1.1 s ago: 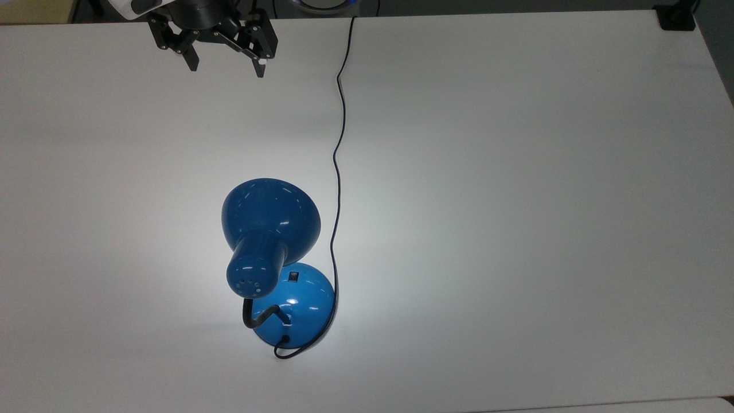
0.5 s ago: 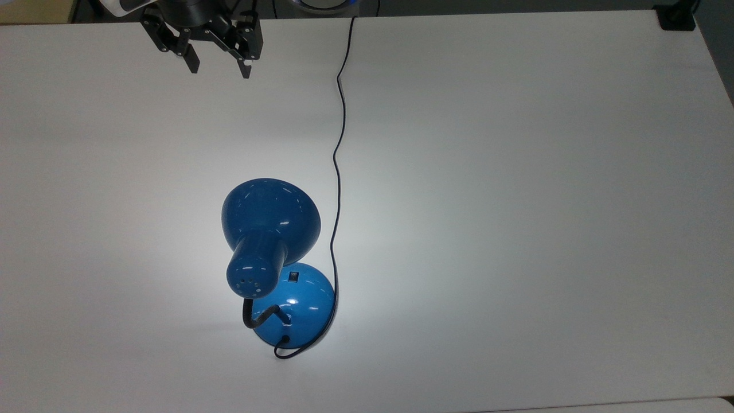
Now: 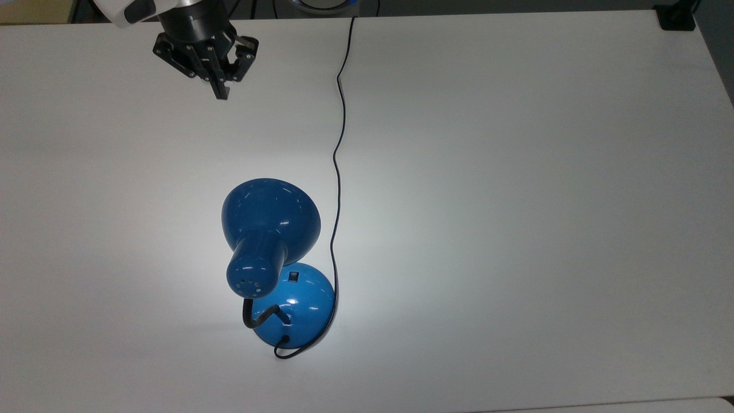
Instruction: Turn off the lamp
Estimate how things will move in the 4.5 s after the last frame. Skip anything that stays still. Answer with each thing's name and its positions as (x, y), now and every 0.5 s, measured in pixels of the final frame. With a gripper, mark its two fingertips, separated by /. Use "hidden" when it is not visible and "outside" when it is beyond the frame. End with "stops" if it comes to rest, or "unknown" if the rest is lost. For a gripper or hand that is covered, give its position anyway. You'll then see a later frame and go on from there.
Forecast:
black two-finger gripper: (219, 99)/(225, 99) (242, 175)/(247, 175) (268, 234)/(274, 234) (279, 262)/(285, 262) (288, 273)/(292, 273) (290, 278)/(295, 278) (290, 279)/(295, 279) (291, 280)/(296, 280) (277, 223)/(293, 224) (235, 112)/(282, 118)

